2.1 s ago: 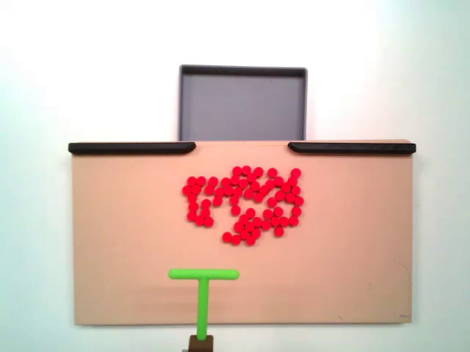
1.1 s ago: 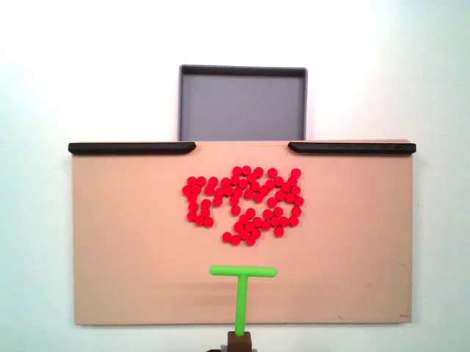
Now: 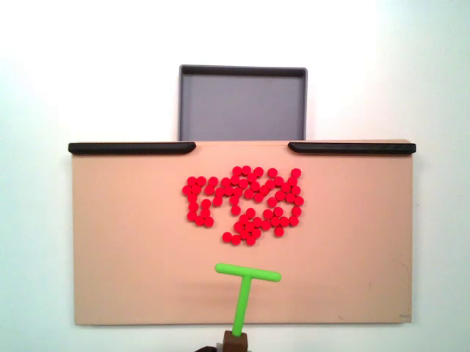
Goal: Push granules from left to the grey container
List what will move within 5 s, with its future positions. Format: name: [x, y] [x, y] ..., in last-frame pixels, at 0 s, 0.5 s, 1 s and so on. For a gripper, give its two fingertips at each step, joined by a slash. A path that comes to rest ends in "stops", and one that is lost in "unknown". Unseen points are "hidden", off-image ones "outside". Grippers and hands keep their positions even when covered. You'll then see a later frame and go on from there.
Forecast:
green T-shaped pusher: [244, 298] [226, 297] [194, 277] [165, 246] [152, 234] [147, 226] [148, 208] [153, 201] [154, 199] [154, 201] [158, 199]
robot gripper: [221, 345]/[248, 350] [194, 338]/[220, 348] [153, 308]/[175, 327] [117, 265]/[133, 288] [99, 241]/[108, 266] [93, 227]/[99, 252] [97, 206]/[102, 230] [104, 198]/[108, 221] [105, 196]/[109, 219] [106, 197]/[110, 220] [110, 194]/[113, 217]

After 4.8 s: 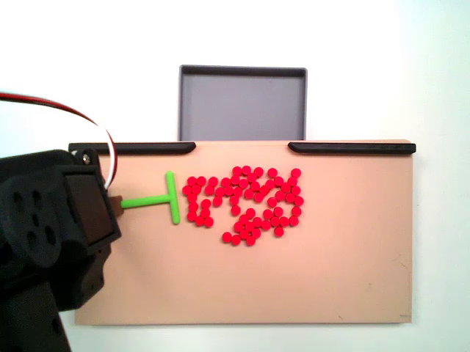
pile of red granules: [246, 202] [247, 202] [248, 202] [249, 202] [250, 202] [251, 202] [252, 201] [254, 200] [255, 199] stops
green T-shaped pusher: [154, 200] [164, 197] [171, 198] [177, 200] [182, 199] [187, 198] [195, 196] [200, 193] [205, 190] [207, 188] [192, 197]
robot gripper: [105, 197]/[109, 220] [117, 191]/[120, 213] [124, 192]/[127, 215] [131, 194]/[134, 217] [137, 195]/[141, 217] [143, 195]/[148, 217] [152, 194]/[158, 216] [158, 192]/[164, 215] [164, 189]/[170, 212] [166, 188]/[173, 210] [142, 205]/[152, 228]

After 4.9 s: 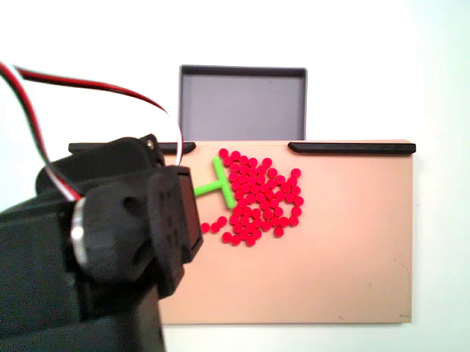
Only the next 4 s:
green T-shaped pusher: [208, 188] [127, 233] [204, 292] [217, 290] [231, 288] [241, 288] [243, 288] [236, 288] [225, 288]
robot gripper: [165, 188]/[172, 210] [51, 275]/[75, 300] [170, 342]/[198, 351] [196, 342]/[224, 347] [213, 341]/[241, 345] [221, 340]/[250, 345] [223, 340]/[251, 345] [219, 340]/[247, 344] [212, 341]/[241, 343]

